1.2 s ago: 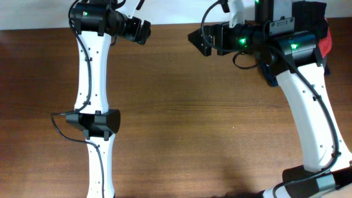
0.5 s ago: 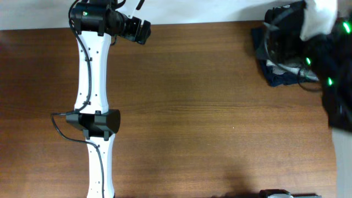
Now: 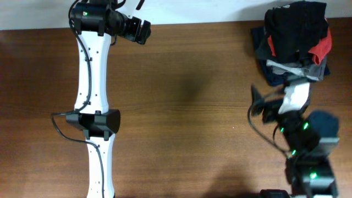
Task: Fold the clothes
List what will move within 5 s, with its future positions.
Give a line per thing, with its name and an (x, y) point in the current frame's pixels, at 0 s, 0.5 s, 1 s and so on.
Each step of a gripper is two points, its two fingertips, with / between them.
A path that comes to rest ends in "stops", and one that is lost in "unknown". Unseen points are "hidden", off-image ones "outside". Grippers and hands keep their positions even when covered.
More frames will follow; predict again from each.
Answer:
robot's left gripper: (125, 23)/(150, 32) (125, 23)/(150, 32) (125, 23)/(150, 32) (125, 23)/(150, 32) (125, 23)/(150, 32) (123, 6)/(149, 17) (110, 20)/(139, 32) (106, 75)/(135, 85) (90, 110)/(122, 115) (86, 123)/(118, 125) (87, 125)/(118, 127)
robot's right gripper: (252, 87)/(285, 80) (245, 118)/(274, 112) (247, 120)/(276, 117) stops

